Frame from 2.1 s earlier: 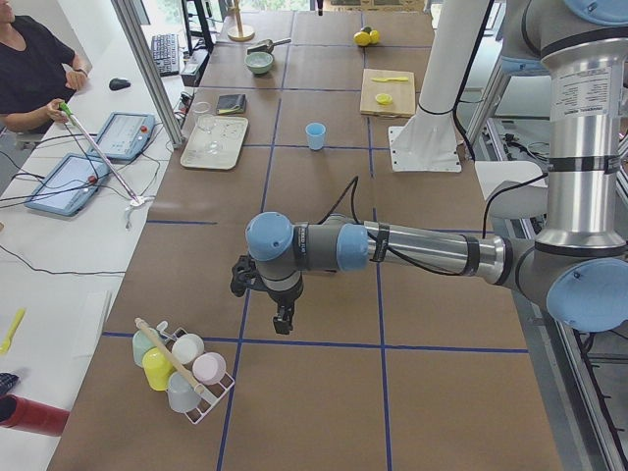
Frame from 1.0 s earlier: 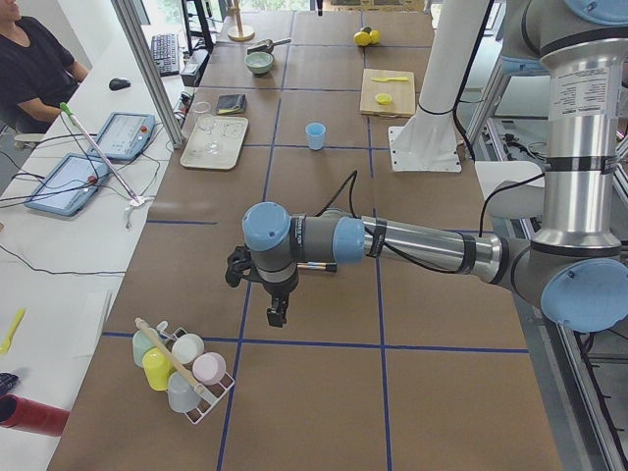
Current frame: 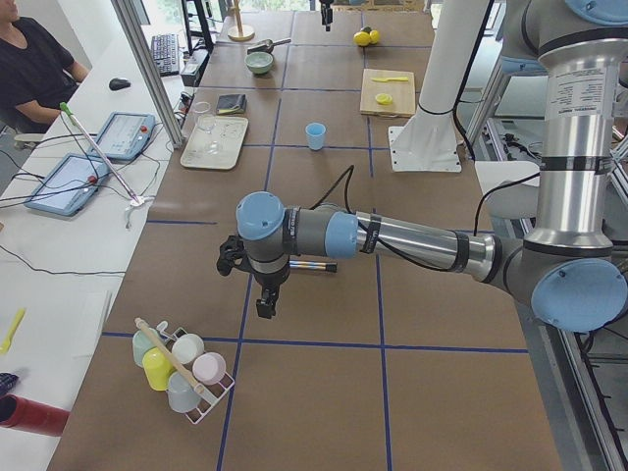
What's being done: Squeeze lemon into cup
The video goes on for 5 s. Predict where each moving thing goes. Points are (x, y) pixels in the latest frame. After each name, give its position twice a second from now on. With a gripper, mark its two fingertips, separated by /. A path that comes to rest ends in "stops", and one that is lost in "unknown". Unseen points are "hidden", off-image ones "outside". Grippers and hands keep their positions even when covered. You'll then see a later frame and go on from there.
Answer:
robot's left gripper: (271, 312)/(282, 280) (270, 310)/(282, 277) (264, 303)/(278, 272) (259, 301)/(275, 270) stops
robot's right gripper: (330, 35)/(326, 29) (346, 50)/(343, 44) (370, 73)/(369, 65) (382, 93)/(382, 83) (382, 100)/(383, 90) (382, 102)/(383, 92) (381, 105)/(382, 93) (381, 105)/(382, 95) (381, 104)/(381, 96) (379, 103)/(380, 96) (377, 101)/(378, 94)

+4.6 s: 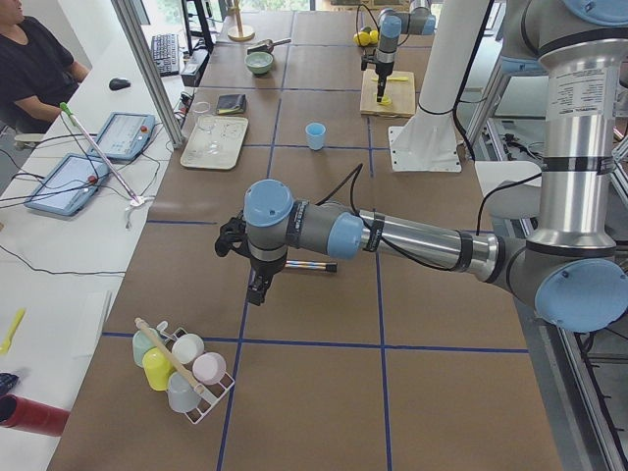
yellow lemon slice: (383, 98) (381, 97) (373, 96) (354, 97) (338, 102) (329, 112) (320, 122) (313, 130) hidden hidden hidden
robot's left gripper: (260, 300)/(276, 269) (261, 297)/(277, 266) (263, 298)/(278, 267) (263, 298)/(278, 267) (263, 299)/(279, 268) (265, 300)/(280, 269) (264, 300)/(280, 268) (264, 299)/(279, 268) (260, 284)/(275, 255) (266, 267)/(274, 242) (277, 274)/(283, 252)
robot's right gripper: (378, 103)/(379, 96) (377, 101)/(378, 94) (372, 97)/(374, 91) (353, 100)/(356, 94) (323, 112)/(328, 106) (308, 128)/(314, 122) (307, 131)/(314, 124) (309, 132)/(317, 124) (314, 113)/(323, 104) (319, 82)/(325, 73) (322, 77)/(326, 67)

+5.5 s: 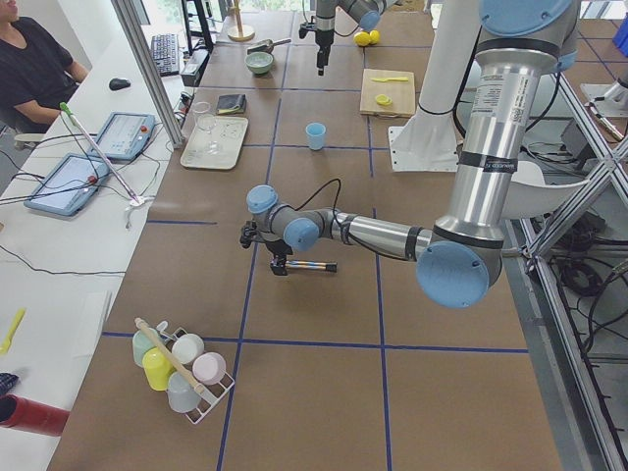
steel muddler with black tip: (304, 265) (304, 258) (303, 250) (305, 195) (306, 141) (307, 113) (308, 110) (308, 107) (309, 108) (310, 114) (310, 113)
robot's left gripper: (285, 274)/(290, 255) (287, 271)/(290, 259) (286, 253)/(288, 247) (289, 194)/(293, 187) (298, 121)/(303, 117) (289, 84)/(296, 81) (303, 86)/(308, 82) (304, 92)/(308, 88) (301, 98)/(305, 94) (303, 106)/(307, 102) (304, 110)/(309, 106)

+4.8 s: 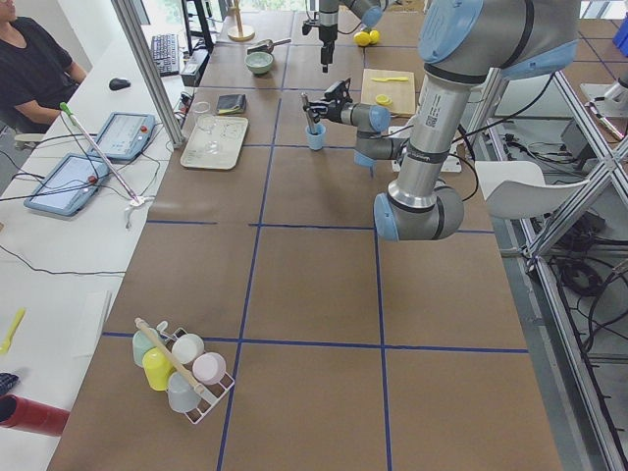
steel muddler with black tip: (310, 117) (311, 110) (312, 103) (309, 96) (302, 92) (292, 109) (282, 127) (286, 167) (292, 213) (297, 250) (299, 266)
robot's left gripper: (304, 109)/(308, 105) (305, 111)/(309, 107) (305, 105)/(310, 101) (305, 80)/(310, 76) (298, 80)/(302, 77) (286, 96)/(291, 93) (272, 120)/(277, 116) (265, 159)/(270, 153) (270, 214)/(274, 207) (282, 257)/(285, 250) (282, 268)/(285, 262)

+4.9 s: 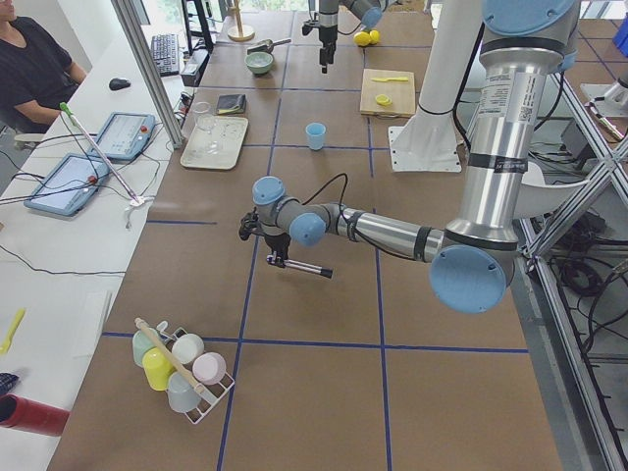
robot's left gripper: (282, 267)/(285, 260) (283, 271)/(285, 264) (284, 272)/(285, 265) (285, 273)/(286, 267) (286, 274)/(288, 264) (282, 271)/(288, 249) (257, 268)/(268, 244) (240, 290)/(257, 263) (248, 318)/(263, 286) (258, 327)/(271, 294) (264, 328)/(276, 295)
robot's right gripper: (325, 75)/(331, 66) (325, 75)/(332, 66) (326, 74)/(332, 66) (327, 74)/(333, 66) (327, 75)/(333, 66) (327, 75)/(333, 66) (326, 69)/(332, 60) (323, 51)/(326, 42) (322, 28)/(324, 20) (328, 20)/(328, 11) (331, 16)/(330, 7)

